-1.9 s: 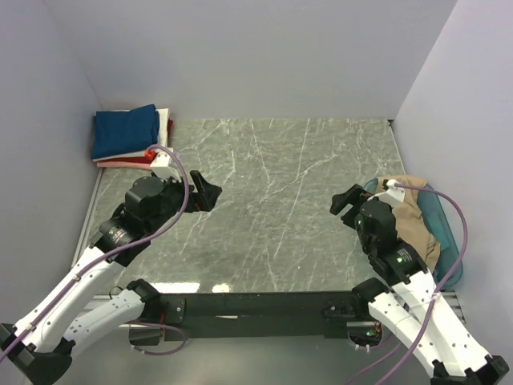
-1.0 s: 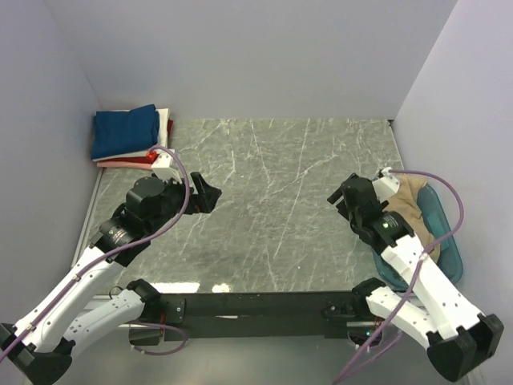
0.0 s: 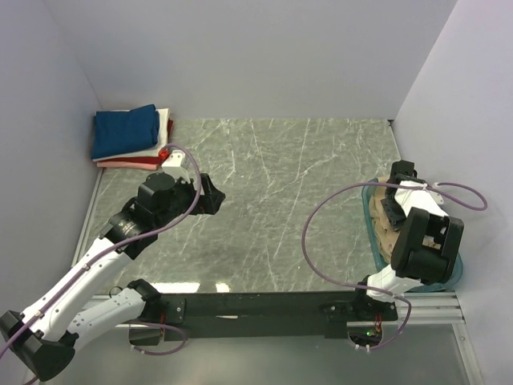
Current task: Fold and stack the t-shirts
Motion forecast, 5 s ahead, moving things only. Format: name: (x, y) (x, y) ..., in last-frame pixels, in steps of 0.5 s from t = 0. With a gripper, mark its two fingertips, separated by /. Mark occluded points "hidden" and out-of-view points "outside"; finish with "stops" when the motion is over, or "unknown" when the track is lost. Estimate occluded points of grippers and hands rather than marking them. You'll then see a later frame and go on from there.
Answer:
tan t-shirt: (404, 225) (404, 205) (405, 185) (402, 139) (348, 124) (270, 123) (272, 153) (285, 168) stops
robot's left gripper: (198, 192)/(224, 195) (199, 193)/(225, 195) (199, 193)/(225, 195) (195, 190)/(222, 191) (192, 187)/(217, 187) (180, 189)/(206, 184) (188, 193)/(214, 188) (196, 192)/(220, 184) (191, 184)/(213, 172) (187, 182)/(209, 169) (194, 183)/(212, 169)
robot's right gripper: (391, 215)/(398, 230) (394, 218)/(394, 218) (415, 160)/(415, 160) (461, 58)/(461, 58) (398, 10)/(398, 10) (257, 41)/(257, 41) (324, 133)/(330, 141) (298, 176)/(310, 183) (275, 172)/(287, 176) (278, 187)/(281, 188) (307, 185)/(307, 185)

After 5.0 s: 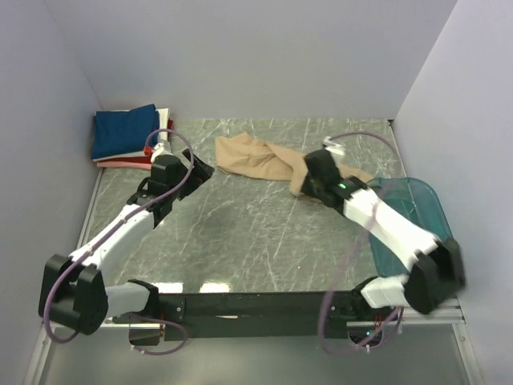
tan t-shirt: (289, 167) (300, 181) (301, 187) (301, 187) (301, 186) (286, 177) (288, 190) (262, 207) (258, 123) (255, 104) (255, 159)
robot's left gripper: (194, 183)/(212, 169) (202, 184)/(218, 170) (210, 173)/(224, 162) (211, 174)/(224, 165) (221, 168)/(221, 168) (199, 130)/(199, 130) (132, 122)/(132, 122) (140, 92)/(140, 92) (139, 30)/(139, 30) (147, 84)/(147, 84) (162, 209)/(169, 195)
robot's right gripper: (307, 186)/(307, 186) (336, 221)/(336, 221) (346, 230)/(346, 230) (345, 230)/(345, 230) (345, 229)/(345, 229) (363, 183)/(363, 183) (434, 161)/(434, 161) (400, 121)/(400, 121) (365, 32)/(365, 32) (348, 99)/(348, 99) (320, 202)/(330, 210)

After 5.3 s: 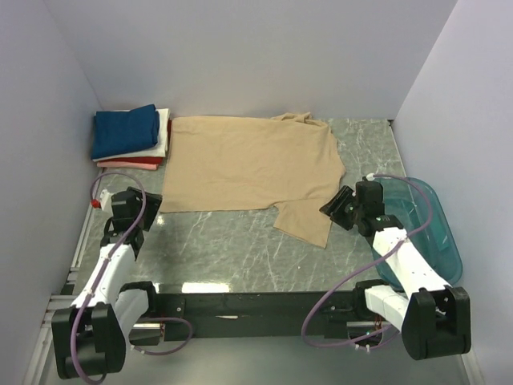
robot's left gripper: (152, 213)/(159, 196) (155, 216)/(160, 201) (163, 209)/(164, 206) (157, 211)/(162, 200) (161, 210)/(166, 200) (165, 205)/(165, 205) (164, 203)/(164, 203) (165, 203)/(165, 203) (165, 205)/(165, 205) (163, 205)/(163, 205) (155, 210)/(155, 210)
robot's right gripper: (321, 209)/(331, 216) (324, 217)/(332, 224) (326, 222)/(334, 227) (328, 223)/(335, 229) (328, 225)/(335, 231) (327, 226)/(334, 232) (326, 226)/(334, 232) (322, 230)/(330, 235) (318, 233)/(325, 238) (321, 237)/(321, 237) (330, 239)/(330, 239)

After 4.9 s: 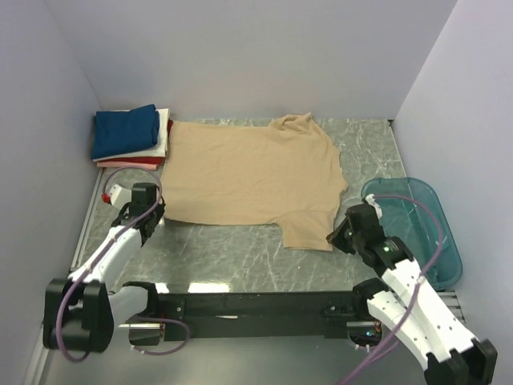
tan t-shirt: (257, 178) (258, 189) (256, 190) (254, 183) (254, 177) stops
robot's left gripper: (157, 209)/(157, 209) (146, 219)/(146, 219) (155, 202)/(155, 202) (161, 187)/(161, 187) (156, 187)/(156, 187) (158, 185)/(158, 184) (159, 185)/(159, 184) (158, 188)/(163, 182) (153, 200)/(163, 183) (157, 219)/(165, 203) (155, 215)/(162, 202)
robot's right gripper: (329, 237)/(329, 237) (337, 249)/(337, 249) (321, 224)/(321, 224) (319, 191)/(319, 191) (324, 179)/(324, 179) (325, 166)/(325, 166) (325, 167)/(325, 167) (325, 169)/(325, 169) (323, 169)/(329, 175) (323, 210)/(330, 216) (326, 213)/(333, 218)

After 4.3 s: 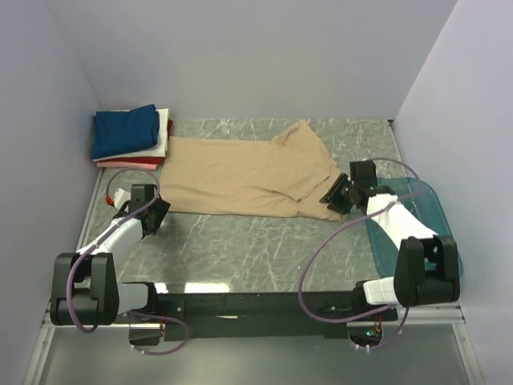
tan t-shirt: (254, 176) (254, 176) (254, 176) (252, 177) (251, 178) (251, 184) (250, 196) (249, 203) stops
robot's left gripper: (157, 223)/(165, 207) (158, 218)/(165, 204) (157, 208)/(158, 205) (152, 207)/(152, 207) (151, 208)/(151, 208) (146, 217)/(146, 217) (138, 227)/(138, 227) (136, 242)/(142, 222) (142, 220)/(152, 200) (144, 214)/(155, 195) (145, 214)/(157, 195)
robot's right gripper: (321, 200)/(328, 205) (324, 213)/(332, 218) (328, 215)/(336, 220) (329, 220)/(337, 226) (333, 221)/(333, 221) (340, 218)/(340, 218) (341, 232)/(341, 232) (336, 231)/(348, 241) (303, 222)/(317, 229) (288, 224)/(300, 232) (288, 226)/(298, 232)

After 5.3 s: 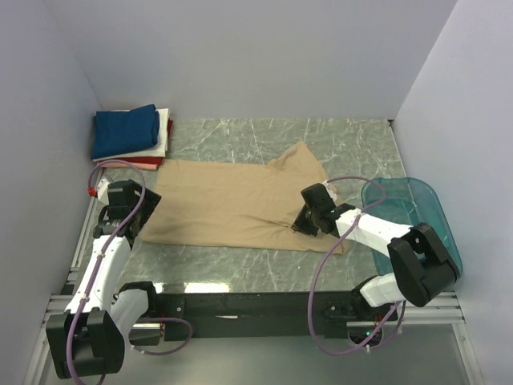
robot's left gripper: (145, 214)/(157, 195) (146, 213)/(157, 195) (145, 213)/(157, 196) (146, 213)/(157, 196) (147, 208)/(158, 191) (160, 162)/(170, 150) (170, 162)/(179, 154) (155, 166)/(163, 158) (158, 163)/(164, 155) (164, 161)/(170, 155) (162, 161)/(167, 155)
robot's right gripper: (294, 227)/(294, 227) (287, 212)/(287, 212) (283, 204)/(283, 204) (276, 197)/(281, 198) (272, 189)/(285, 192) (288, 173)/(300, 178) (294, 166)/(304, 171) stops

